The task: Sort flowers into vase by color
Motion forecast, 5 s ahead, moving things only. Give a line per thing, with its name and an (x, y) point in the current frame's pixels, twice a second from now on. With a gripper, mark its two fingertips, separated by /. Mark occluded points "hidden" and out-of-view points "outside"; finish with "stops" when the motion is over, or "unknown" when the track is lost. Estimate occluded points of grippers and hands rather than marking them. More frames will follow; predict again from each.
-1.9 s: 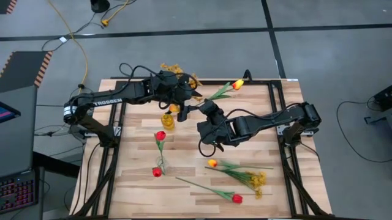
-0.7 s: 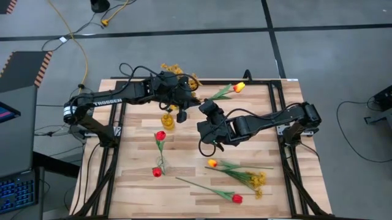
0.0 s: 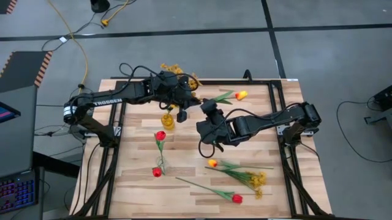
yellow-orange tulip: (223, 98) (225, 89) (196, 72) (168, 75) (149, 87) (148, 86) (155, 88) (168, 88) (174, 89) (176, 90) (177, 91)
robot's left gripper: (200, 102)/(200, 103) (201, 95)/(201, 96) (180, 79)/(180, 79) (153, 86)/(153, 86) (146, 99)/(146, 99) (151, 102)/(151, 102) (158, 102)/(158, 102) (169, 101)/(169, 101) (173, 102)/(173, 102) stops
robot's right gripper: (206, 102)/(204, 98) (212, 100)/(212, 95) (227, 101)/(229, 94) (230, 101)/(232, 95) (229, 104)/(231, 98) (225, 103)/(228, 98) stops

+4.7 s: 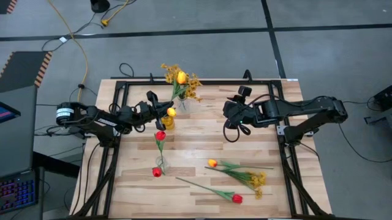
robot's left gripper: (173, 103)/(173, 103) (174, 102)/(174, 102) (175, 102)/(175, 102) (175, 102)/(175, 102) (175, 103)/(175, 103) (176, 104)/(176, 104) (175, 104)/(175, 104) (175, 103)/(175, 103) (173, 96)/(176, 103) (168, 94)/(172, 101) (158, 94)/(162, 102)
robot's right gripper: (225, 103)/(227, 98) (225, 103)/(227, 98) (222, 102)/(225, 96) (199, 98)/(201, 92) (182, 99)/(184, 93) (175, 100)/(177, 94) (175, 98)/(175, 96) stops

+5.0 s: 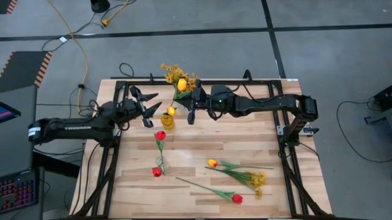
yellow-orange tulip: (179, 95) (177, 97) (176, 98) (175, 99) (175, 100) (174, 107) stops
robot's left gripper: (158, 94)/(162, 102) (158, 96)/(161, 103) (159, 96)/(162, 104) (159, 97)/(162, 104) (159, 97)/(162, 104) (159, 97)/(162, 104) (159, 97)/(162, 104) (158, 96)/(161, 103) (151, 96)/(154, 103) (153, 102)/(155, 109) (153, 103)/(155, 111)
robot's right gripper: (174, 98)/(174, 98) (174, 99)/(174, 99) (171, 101)/(171, 101) (171, 103)/(172, 102) (172, 104)/(172, 102) (171, 106)/(173, 100) (174, 109)/(176, 102) (193, 113)/(194, 107) (213, 131)/(215, 125) (214, 152)/(215, 146) (218, 165)/(219, 158)

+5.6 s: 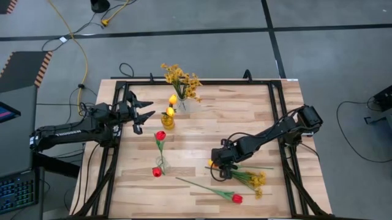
yellow-orange tulip: (230, 166) (230, 165) (230, 165) (229, 162) (223, 149) (218, 136) (209, 125) (198, 117) (188, 109) (186, 110) (182, 108)
robot's right gripper: (218, 166)/(219, 160) (218, 168)/(218, 162) (218, 168)/(219, 163) (218, 166)/(218, 166) (213, 162)/(213, 161) (209, 138)/(209, 137) (195, 123)/(195, 122) (187, 110)/(188, 109) (186, 104)/(186, 103) (186, 108)/(187, 107) (182, 104)/(182, 103)

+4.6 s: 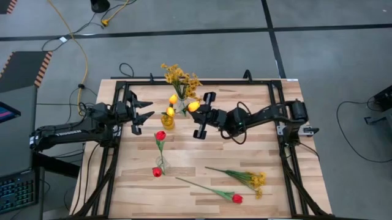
yellow-orange tulip: (186, 111) (181, 107) (180, 108) (178, 109) (173, 110) (170, 111) (170, 112) stops
robot's right gripper: (187, 107)/(187, 106) (183, 104)/(183, 102) (180, 105)/(180, 104) (178, 106)/(178, 105) (172, 106)/(173, 105) (167, 107)/(168, 106) (166, 111)/(167, 107) (163, 114)/(166, 105) (164, 115)/(168, 106) (166, 118)/(168, 108) (171, 118)/(172, 108)

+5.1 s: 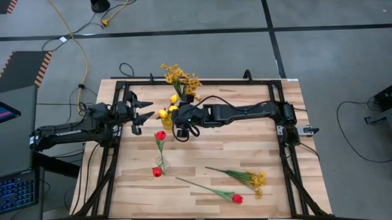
bunch of small yellow flowers: (246, 179) (246, 179) (246, 179) (246, 179) (246, 179) (246, 178) (248, 176) (250, 175) (248, 159) (231, 139) (219, 121)
robot's left gripper: (153, 103)/(154, 111) (148, 106)/(148, 114) (149, 109)/(149, 117) (149, 109)/(149, 117) (149, 109)/(149, 118) (149, 109)/(149, 118) (149, 109)/(149, 117) (149, 109)/(149, 117) (149, 109)/(149, 117) (147, 105)/(147, 113) (152, 97)/(152, 104)
robot's right gripper: (172, 118)/(174, 108) (187, 120)/(188, 111) (207, 142)/(209, 133) (222, 164)/(224, 155) (234, 175)/(237, 166) (241, 179)/(243, 171) (245, 178)/(247, 171) (247, 174)/(247, 173) (250, 157)/(250, 156) (230, 137)/(229, 136) (215, 119)/(214, 118)

